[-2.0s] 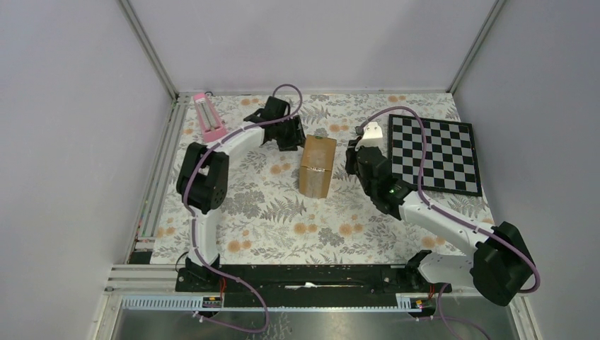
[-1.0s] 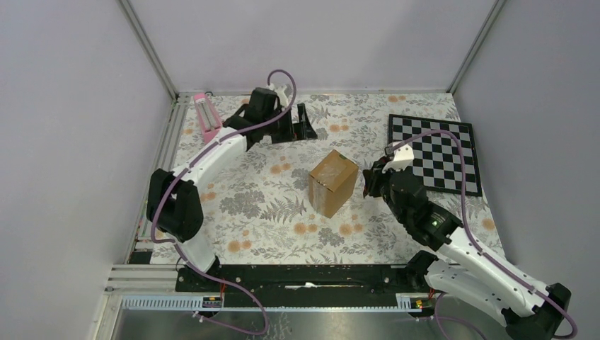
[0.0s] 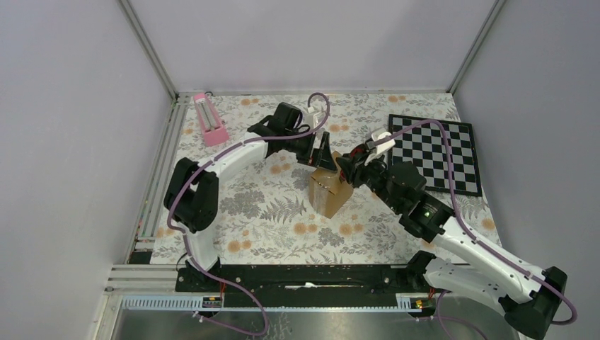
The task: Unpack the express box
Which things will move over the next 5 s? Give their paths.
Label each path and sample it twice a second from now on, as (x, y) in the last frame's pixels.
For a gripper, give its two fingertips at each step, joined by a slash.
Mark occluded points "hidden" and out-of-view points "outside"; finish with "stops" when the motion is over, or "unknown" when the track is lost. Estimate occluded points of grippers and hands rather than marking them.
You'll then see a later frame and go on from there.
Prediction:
red utility knife: (351, 162) (338, 173) (336, 173) (335, 174) (335, 174) (335, 176) (335, 179) (337, 182) (339, 183) stops
robot's right gripper: (337, 157)/(342, 154) (318, 171)/(323, 166) (314, 169)/(318, 164) (311, 170)/(315, 164) (311, 171)/(315, 166) (311, 172)/(315, 166) (312, 175)/(316, 170) (314, 177)/(318, 171) (316, 179)/(320, 174) stops

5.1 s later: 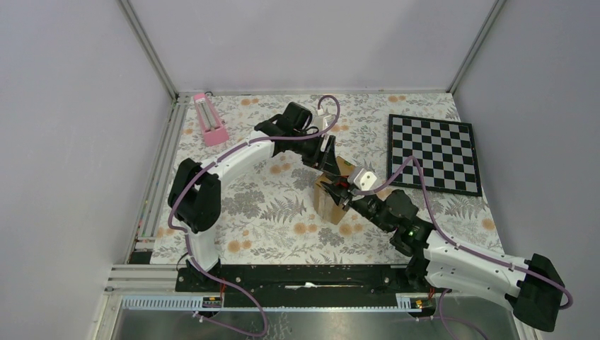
red utility knife: (342, 184) (346, 185) (350, 185) (352, 184) (354, 183) (355, 183) (356, 182) (358, 181) (358, 177) (348, 170) (357, 160)
robot's left gripper: (329, 172)/(339, 174) (329, 170)/(340, 174) (331, 170)/(342, 174) (337, 167)/(346, 172) (343, 164)/(351, 173) (345, 163)/(352, 174) (346, 164)/(353, 175) (345, 164)/(353, 174) (329, 166)/(341, 169) (313, 163)/(326, 163) (313, 164)/(328, 163)
robot's right gripper: (321, 180)/(325, 175) (324, 180)/(329, 175) (329, 181)/(334, 176) (333, 180)/(338, 175) (336, 180)/(340, 175) (337, 181)/(342, 176) (339, 180)/(344, 175) (341, 180)/(346, 175) (343, 175)/(349, 171) (331, 164)/(337, 160) (343, 152)/(349, 149)

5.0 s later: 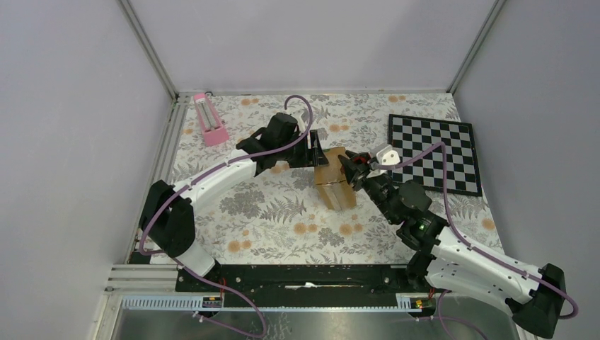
brown cardboard box: (334, 178) (337, 178) (326, 181) (305, 178) (299, 176) (300, 176) (311, 176) stops
red utility knife: (356, 161) (367, 157) (347, 154) (336, 151) (331, 150) (329, 146) (328, 138) (347, 145) (347, 166) stops
robot's left gripper: (313, 164)/(327, 163) (315, 163)/(333, 162) (307, 162)/(328, 164) (295, 153)/(315, 155) (265, 152)/(283, 149) (273, 184)/(285, 181) (280, 185)/(293, 182) (294, 149)/(310, 148) (288, 153)/(306, 154) stops
robot's right gripper: (340, 154)/(346, 150) (363, 147)/(369, 146) (337, 149)/(342, 147) (320, 146)/(324, 143) (317, 146)/(322, 143) (314, 144)/(319, 142) (312, 137)/(317, 135) (333, 130)/(339, 127) (329, 161)/(334, 157) stops

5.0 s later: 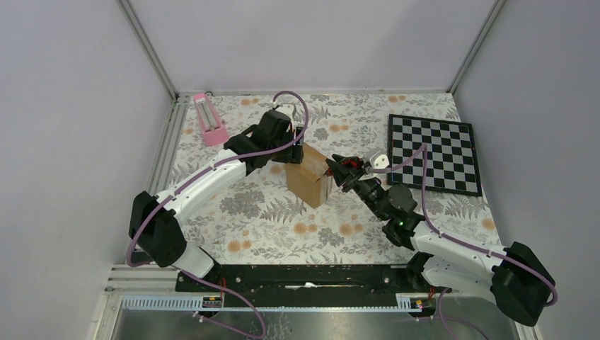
brown cardboard box: (308, 175) (308, 175) (308, 175) (308, 174) (308, 174) (308, 174) (309, 174) (311, 174) (312, 171) (313, 163) (313, 163)
robot's left gripper: (283, 152)/(301, 155) (284, 152)/(301, 155) (284, 152)/(301, 154) (284, 152)/(301, 155) (284, 152)/(301, 154) (284, 152)/(301, 154) (285, 152)/(301, 154) (287, 151)/(303, 154) (291, 150)/(306, 151) (290, 140)/(303, 140) (288, 141)/(303, 142)
robot's right gripper: (327, 158)/(332, 154) (325, 157)/(331, 154) (327, 156)/(332, 153) (327, 156)/(332, 152) (327, 155)/(332, 151) (327, 154)/(333, 151) (327, 156)/(332, 152) (331, 159)/(336, 156) (331, 160)/(336, 157) (332, 172)/(337, 168) (337, 162)/(343, 159)

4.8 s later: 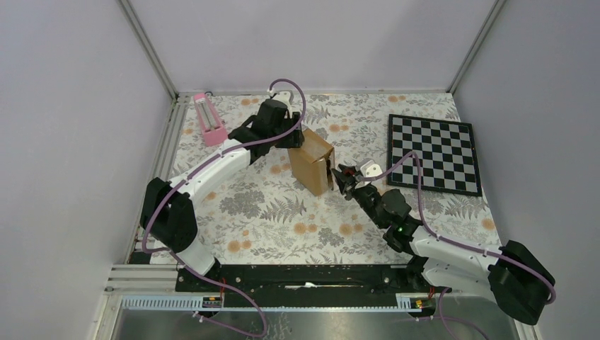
red utility knife: (346, 173) (355, 163) (360, 176) (356, 172) (352, 168) (351, 168) (351, 169) (351, 170) hidden hidden hidden
robot's left gripper: (290, 139)/(302, 140) (285, 141)/(306, 142) (288, 136)/(313, 138) (280, 147)/(304, 148) (278, 141)/(302, 140) (287, 132)/(307, 136) (291, 131)/(305, 132) (292, 124)/(306, 124) (290, 138)/(303, 137) (283, 135)/(299, 132) (271, 135)/(289, 128)
robot's right gripper: (333, 168)/(338, 164) (343, 157)/(349, 155) (356, 163)/(361, 163) (357, 166)/(367, 168) (354, 161)/(371, 164) (340, 162)/(361, 161) (330, 168)/(351, 162) (320, 164)/(342, 157) (321, 151)/(333, 148) (320, 154)/(335, 150) (319, 158)/(334, 151)

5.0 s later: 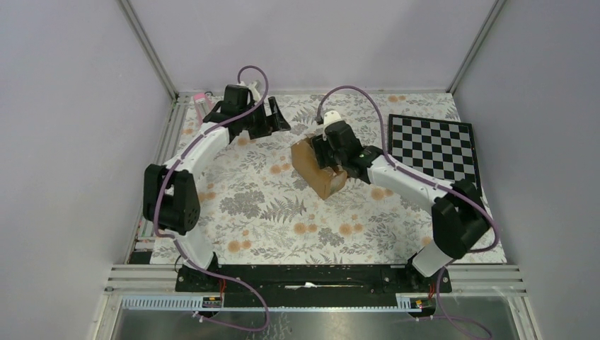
brown cardboard box: (319, 167) (313, 163) (310, 162) (310, 158) (299, 156) (300, 167) (304, 175) (294, 168) (286, 162) (289, 162) (292, 162)
robot's left gripper: (272, 133)/(290, 127) (286, 155)/(307, 147) (281, 151)/(305, 148) (280, 155)/(297, 154) (283, 154)/(286, 153) (284, 154)/(284, 154) (296, 161)/(298, 161) (280, 151)/(283, 152) (290, 170)/(316, 173) (262, 144)/(286, 137) (259, 152)/(276, 140)
robot's right gripper: (319, 157)/(335, 150) (329, 147)/(329, 147) (318, 154)/(318, 154) (322, 150)/(322, 150) (323, 150)/(323, 150) (303, 170)/(318, 171) (320, 164)/(341, 166) (318, 158)/(338, 159) (327, 164)/(348, 165) (311, 164)/(333, 165) (304, 160)/(321, 164)

